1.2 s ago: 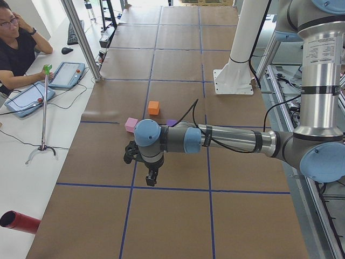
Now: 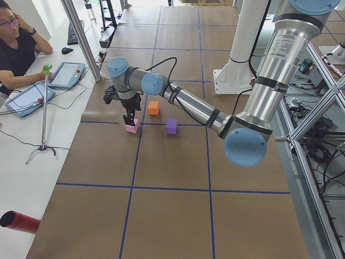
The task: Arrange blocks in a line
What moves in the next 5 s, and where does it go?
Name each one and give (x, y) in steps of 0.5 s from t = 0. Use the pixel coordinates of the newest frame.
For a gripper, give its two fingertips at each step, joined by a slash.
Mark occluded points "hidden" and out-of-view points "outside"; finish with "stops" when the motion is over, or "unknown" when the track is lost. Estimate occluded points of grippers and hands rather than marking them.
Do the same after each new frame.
orange cube: (154, 108) (154, 108) (154, 108) (154, 108) (154, 108) (153, 107) (152, 106) (150, 108) (148, 115) (146, 122) (147, 125)
gripper: (129, 125)/(132, 121) (139, 117)/(141, 113) (149, 110)/(150, 105) (153, 108)/(154, 103) (153, 111)/(154, 106) (152, 111)/(153, 106) (151, 109)/(152, 104) (149, 111)/(150, 106) (146, 118)/(148, 113) (144, 125)/(146, 120) (145, 128)/(147, 122)

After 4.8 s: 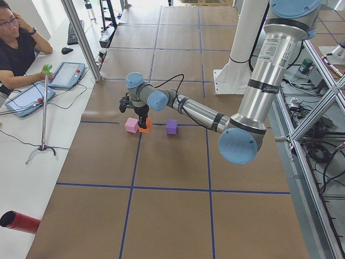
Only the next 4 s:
orange cube: (145, 125) (150, 124) (153, 124) (152, 127) stops
gripper: (143, 128)/(145, 123) (148, 127)/(150, 122) (151, 127)/(153, 122) (150, 131)/(152, 125) (146, 128)/(149, 122) (143, 125)/(145, 120) (142, 143)/(145, 138) (143, 166)/(145, 160) (143, 188)/(145, 183)

